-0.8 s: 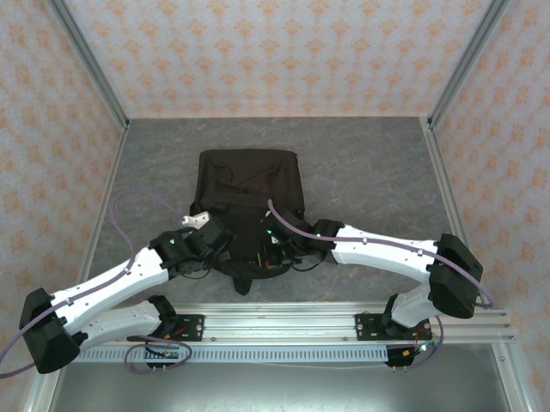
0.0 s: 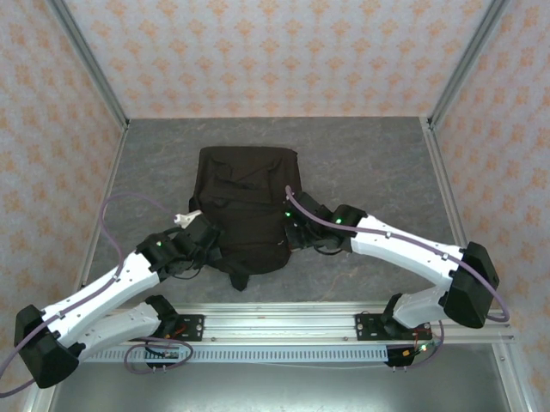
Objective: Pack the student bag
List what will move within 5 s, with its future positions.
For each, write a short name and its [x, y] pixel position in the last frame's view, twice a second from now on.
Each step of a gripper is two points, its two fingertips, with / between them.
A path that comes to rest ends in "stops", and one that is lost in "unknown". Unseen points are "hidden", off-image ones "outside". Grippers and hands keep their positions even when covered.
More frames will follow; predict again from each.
left gripper: [211, 257]/[218, 252] [219, 253]/[229, 242] [228, 277]/[235, 270] [230, 273]/[237, 268] [222, 271]/[229, 266] [220, 270]/[227, 264] [225, 266]/[232, 261] [246, 260]/[258, 255] [258, 264]/[274, 252] [207, 237]/[236, 221] [136, 205]/[184, 192]
right gripper: [286, 245]/[291, 249] [278, 235]/[282, 239] [281, 241]/[285, 246] [285, 238]/[289, 241] [281, 233]/[285, 237] [281, 226]/[285, 228] [290, 201]/[304, 201] [305, 180]/[355, 177] [321, 180]/[376, 180] [337, 178]/[390, 181] [358, 179]/[405, 185]

